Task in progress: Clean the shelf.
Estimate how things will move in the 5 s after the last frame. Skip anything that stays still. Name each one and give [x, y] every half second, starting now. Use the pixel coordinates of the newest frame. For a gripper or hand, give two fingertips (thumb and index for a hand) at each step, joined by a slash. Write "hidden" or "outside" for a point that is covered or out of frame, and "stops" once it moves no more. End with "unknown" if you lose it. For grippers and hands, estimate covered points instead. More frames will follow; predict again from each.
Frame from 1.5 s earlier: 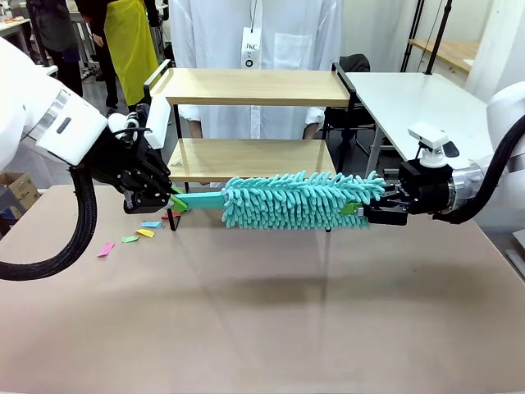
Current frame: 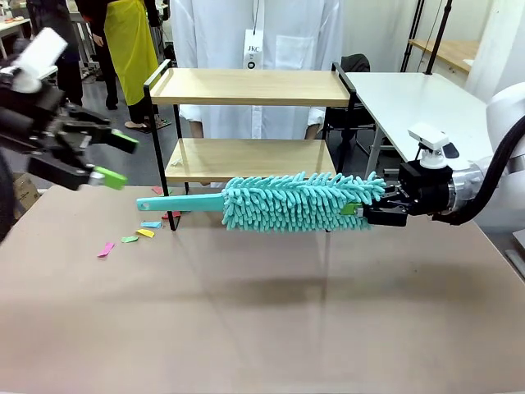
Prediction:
turquoise microfiber duster: [276, 203] [276, 199] [277, 193] [332, 102] [409, 35] [473, 49] [480, 94] [458, 142] [455, 150] stops
hand on the right: [300, 171]/[302, 182] [301, 171]/[302, 183] [302, 171]/[303, 184] [302, 172]/[303, 185] [303, 172]/[303, 185] [303, 172]/[303, 185] [303, 172]/[303, 185] [303, 172]/[303, 185] [303, 172]/[303, 185] [362, 158]/[353, 172] [411, 141]/[395, 156]
robot's left gripper: [127, 182]/[137, 147] [42, 190]/[60, 158] [36, 198]/[55, 165] stops
robot's right gripper: [322, 205]/[324, 210] [322, 205]/[324, 210] [323, 201]/[325, 206] [368, 115]/[369, 121] [461, 49]/[457, 52] outside/[523, 74] [515, 113]/[509, 113] [479, 161]/[473, 161] stops

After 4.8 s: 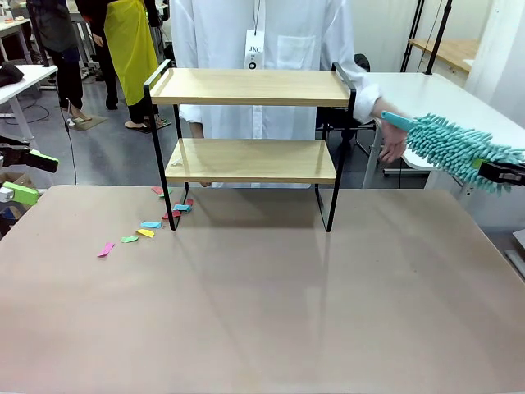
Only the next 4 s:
turquoise microfiber duster: [456, 149] [457, 149] [457, 149] [458, 146] [457, 147] [461, 151] [465, 149] [412, 154] hidden
hand on the left: [209, 172]/[207, 185] [210, 172]/[207, 185] [210, 172]/[207, 185] [209, 172]/[206, 185] [212, 170]/[210, 183] [218, 168]/[216, 181] [221, 167]/[219, 181] [218, 166]/[216, 180] [215, 166]/[213, 180]
hand on the right: [406, 148]/[390, 162] [419, 130]/[401, 147] [430, 116]/[409, 134] [429, 113]/[408, 133] [430, 114]/[409, 133] [433, 117]/[412, 136] [437, 115]/[415, 134] [389, 131]/[373, 146] outside
robot's right gripper: [479, 162]/[474, 162] [479, 162]/[473, 161] [489, 162]/[469, 162] [501, 160]/[471, 159] outside outside outside stops

